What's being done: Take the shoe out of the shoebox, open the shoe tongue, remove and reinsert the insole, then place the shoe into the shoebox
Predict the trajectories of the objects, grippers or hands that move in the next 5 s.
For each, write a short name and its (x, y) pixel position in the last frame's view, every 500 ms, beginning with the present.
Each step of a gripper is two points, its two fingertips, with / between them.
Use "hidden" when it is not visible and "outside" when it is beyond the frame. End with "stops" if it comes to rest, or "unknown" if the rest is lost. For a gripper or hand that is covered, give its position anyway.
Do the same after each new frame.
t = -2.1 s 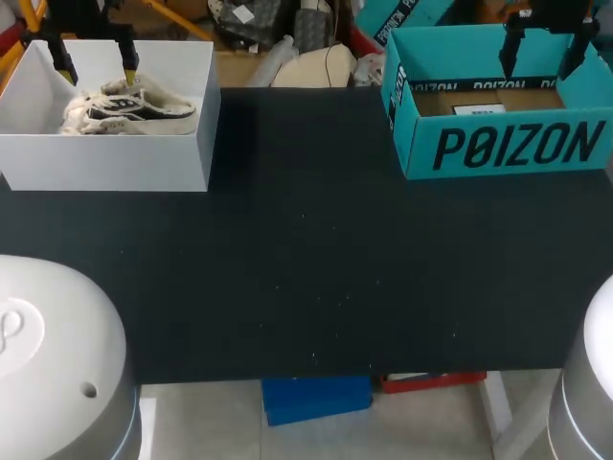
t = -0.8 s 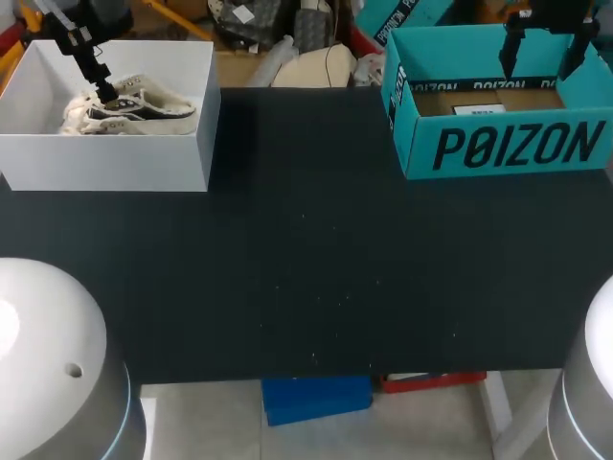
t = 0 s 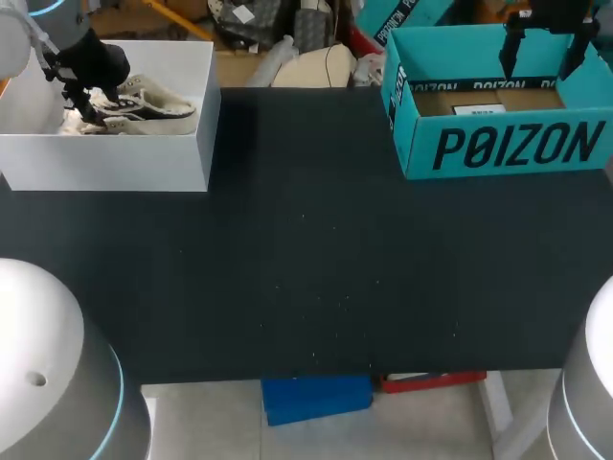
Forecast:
black and white canvas shoe: (129, 133) (129, 133) (129, 132) (146, 121) (174, 104) (208, 104) (262, 171) (301, 218) (317, 238) (320, 241) (320, 241)
blue and white insole: hidden hidden hidden hidden hidden (211, 112) (265, 178) (304, 225) (319, 243) stops
robot's left gripper: (114, 103)/(104, 125) (125, 118)/(119, 133) (132, 136)/(127, 146) (123, 107)/(123, 108) (152, 47)/(152, 48) (225, 85)/(224, 86) (283, 171)/(282, 172) (317, 211)/(316, 212) (344, 219)/(342, 231) (335, 169)/(330, 205) (260, 151)/(249, 190)

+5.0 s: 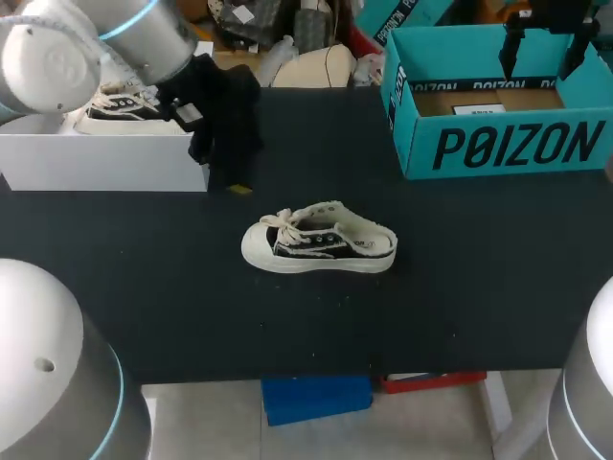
robot's left gripper: (260, 151)/(249, 190) (232, 152)/(221, 193) stops
robot's right gripper: (508, 79)/(557, 78) (497, 75)/(544, 73) (397, 126)/(437, 111) (386, 160)/(407, 133) (391, 165)/(406, 135) (380, 199)/(382, 159) (387, 203)/(387, 162) (402, 224)/(401, 184) (393, 244)/(393, 205) (378, 259)/(379, 221) (368, 266)/(369, 228)

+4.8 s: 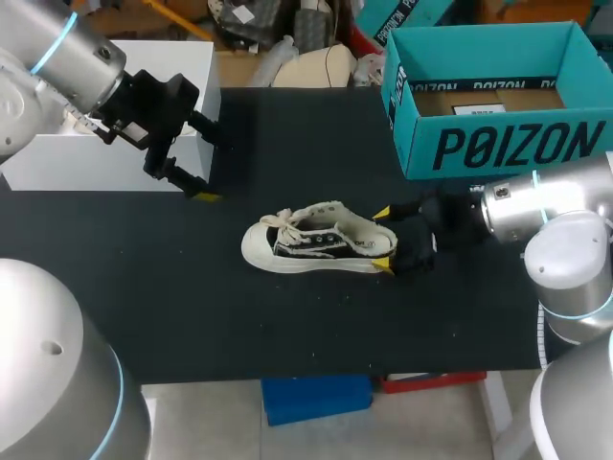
robot's left gripper: (231, 154)/(220, 195) (231, 154)/(220, 195) (231, 154)/(220, 195) (263, 159)/(259, 197) (293, 165)/(305, 196) (282, 172)/(306, 201) (284, 195)/(325, 217) (290, 197)/(336, 216) (298, 205)/(345, 223) (309, 216)/(352, 236) (299, 220)/(335, 242)

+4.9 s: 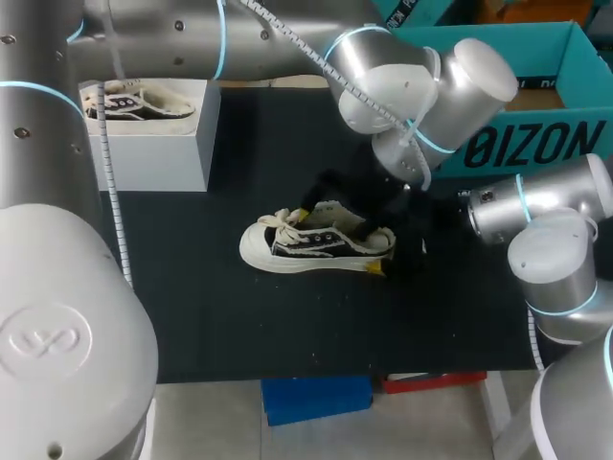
robot's left gripper: (302, 220)/(341, 242) (300, 227)/(319, 238) (320, 226)/(321, 227) (303, 217)/(304, 218) (248, 217)/(273, 229) (217, 220)/(261, 235) (206, 226)/(250, 239) (222, 218)/(267, 233) (285, 189)/(311, 200) (333, 198)/(333, 198) (334, 198)/(334, 198)

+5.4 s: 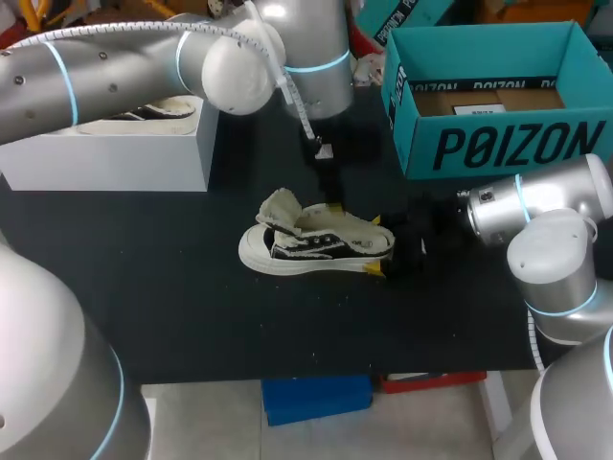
robot's left gripper: (340, 213)/(340, 213) (330, 238)/(330, 238) (334, 243)/(334, 243) (333, 261)/(333, 261) (336, 264)/(336, 264) (336, 257)/(335, 269) (331, 254)/(332, 266) (328, 247)/(330, 259) (326, 239)/(327, 250) (330, 248)/(330, 250) (335, 234)/(335, 236)

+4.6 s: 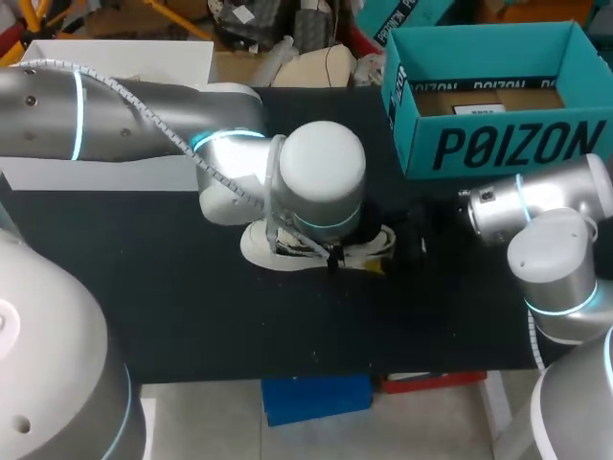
blue and white insole: (320, 243) (326, 237) (327, 239) (328, 241) (329, 241) (332, 240) (338, 241) (364, 233) (392, 189) (370, 193) (348, 198)
robot's left gripper: (332, 247)/(332, 248) (335, 230)/(336, 231) (340, 239)/(340, 240) (344, 239)/(342, 255) (348, 233)/(345, 253) (368, 239)/(367, 248) (373, 246)/(373, 251) (399, 227)/(399, 232) (413, 168)/(414, 172) (385, 164)/(385, 168) (359, 165)/(360, 166)

